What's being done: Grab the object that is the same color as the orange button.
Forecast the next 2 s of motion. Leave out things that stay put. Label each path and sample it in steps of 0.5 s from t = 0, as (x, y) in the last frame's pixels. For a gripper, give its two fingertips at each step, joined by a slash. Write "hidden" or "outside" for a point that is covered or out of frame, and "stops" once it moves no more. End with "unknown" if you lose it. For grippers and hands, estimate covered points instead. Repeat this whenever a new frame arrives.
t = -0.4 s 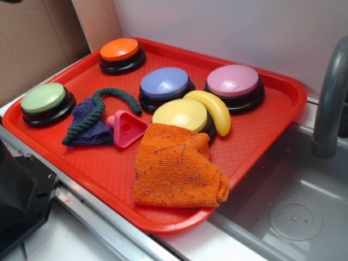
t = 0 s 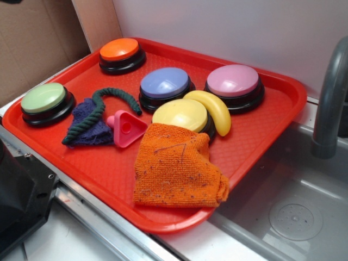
orange cloth: (175, 170) (175, 170) (175, 170) (176, 171) (184, 170)
robot's right gripper: outside/(16, 5) (32, 40)/(65, 50) (100, 113)/(140, 118) (140, 164)/(179, 164) (164, 174)/(195, 174)

